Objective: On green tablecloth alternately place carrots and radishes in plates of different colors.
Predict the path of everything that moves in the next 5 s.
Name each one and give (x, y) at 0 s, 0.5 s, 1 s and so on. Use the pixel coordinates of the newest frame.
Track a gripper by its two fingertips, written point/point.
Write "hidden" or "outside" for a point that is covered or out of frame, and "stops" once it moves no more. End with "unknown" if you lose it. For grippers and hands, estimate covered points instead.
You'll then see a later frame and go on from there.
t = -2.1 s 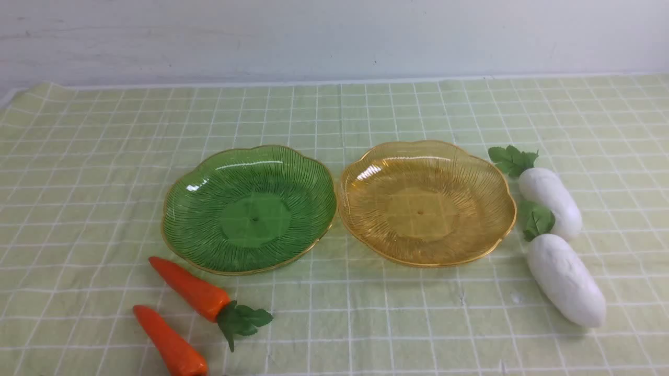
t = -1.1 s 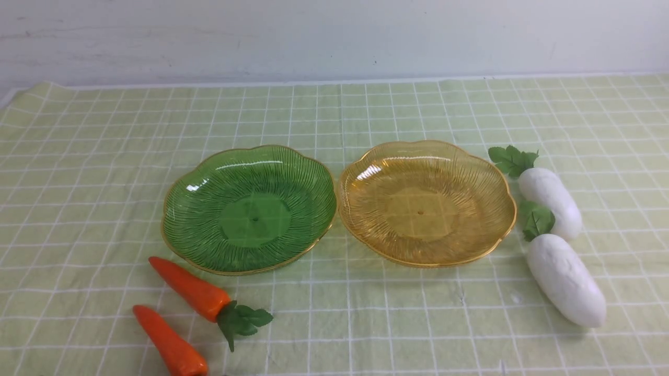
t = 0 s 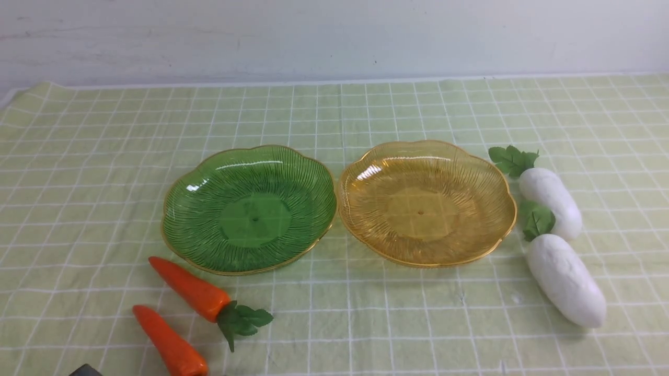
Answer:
white radish with leaves: (563, 274) (563, 274) (563, 274) (560, 261) (540, 200) (515, 154) (464, 175) (443, 185) (441, 189) (440, 192) (440, 194)
white radish with leaves: (545, 195) (545, 195) (545, 195) (548, 195) (565, 192) (578, 189) (576, 189) (579, 171) (584, 140) (589, 110) (495, 135)
robot's left gripper: outside (94, 340)/(95, 339) (103, 343)/(110, 341) (101, 329)/(116, 326) stops
robot's right gripper: outside outside (620, 299)/(637, 299) (563, 277)/(614, 275) (557, 294)/(593, 295) (466, 176)/(498, 173) (425, 197)/(472, 190) (551, 159)/(601, 161) (553, 209)/(593, 210) (573, 157)/(607, 157) (496, 140)/(527, 144)

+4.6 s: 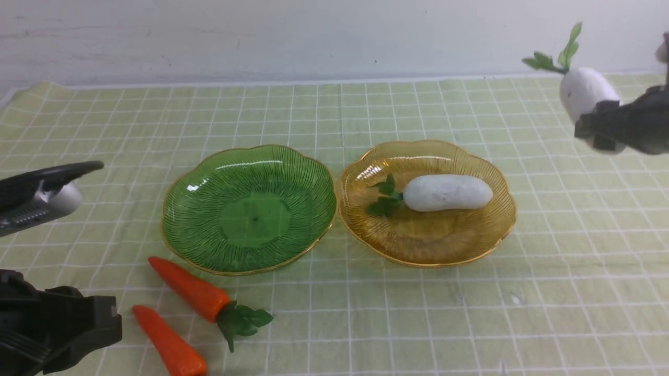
white radish with leaves: (590, 103) (471, 143) (427, 187) (422, 222) stops
orange carrot with leaves: (176, 348) (176, 348) (176, 348) (176, 348) (178, 348) (180, 349) (163, 340) (161, 277) (229, 219) (245, 215) (246, 216)
robot's left gripper: (100, 332)/(115, 329) (100, 332)/(115, 329) (95, 334)/(120, 328) outside/(125, 358) (121, 356)/(151, 335) (139, 344)/(167, 322) (148, 348)/(164, 337) (144, 243)/(162, 234) (210, 167)/(228, 151) (162, 151)/(191, 133) (100, 277)/(101, 277)
robot's right gripper: (582, 128)/(618, 129) (461, 168)/(491, 167) (425, 213)/(468, 207) (469, 224)/(491, 222) (490, 237)/(496, 237) (487, 248)/(493, 247) (489, 249)/(495, 247) (491, 249)/(497, 248) (491, 249)/(497, 248) (503, 252)/(509, 250) (504, 252)/(509, 250)

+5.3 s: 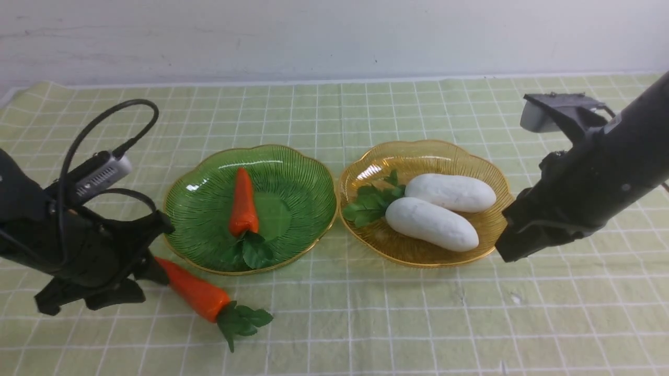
orange carrot with leaves: (205, 297) (205, 297) (205, 297) (205, 297) (202, 302) (109, 340) (117, 212) (200, 217) (216, 218) stops
robot's left gripper: (145, 293)/(165, 279) (173, 316)/(211, 283) (173, 295)/(212, 262) (186, 318)/(228, 289) (189, 322)/(227, 295) (124, 368)/(157, 358) (106, 230)/(138, 227) (169, 198)/(210, 194) (165, 204)/(210, 200) (184, 206)/(188, 206) (184, 211)/(184, 211)
robot's right gripper: (504, 252)/(509, 250) (504, 252)/(509, 251) (504, 252)/(509, 251) (505, 252)/(510, 251) (505, 252)/(510, 251) (504, 253)/(510, 251) (497, 251)/(502, 249) (567, 302)/(572, 299) outside outside outside

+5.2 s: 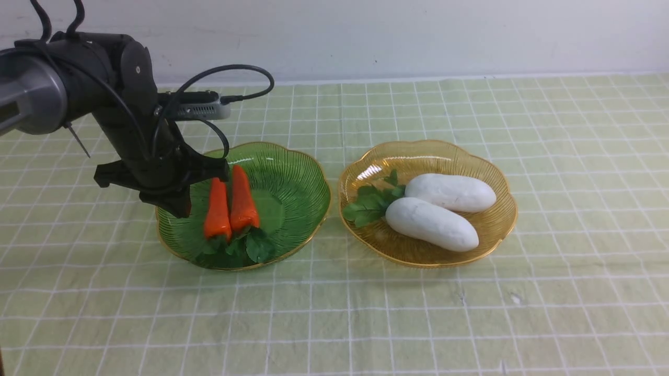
robot's left gripper: (183, 211)/(183, 211) (164, 185)/(164, 185) (69, 127)/(69, 127) (29, 98)/(29, 98) outside (3, 300)/(3, 300) (47, 349)/(47, 349) outside stops

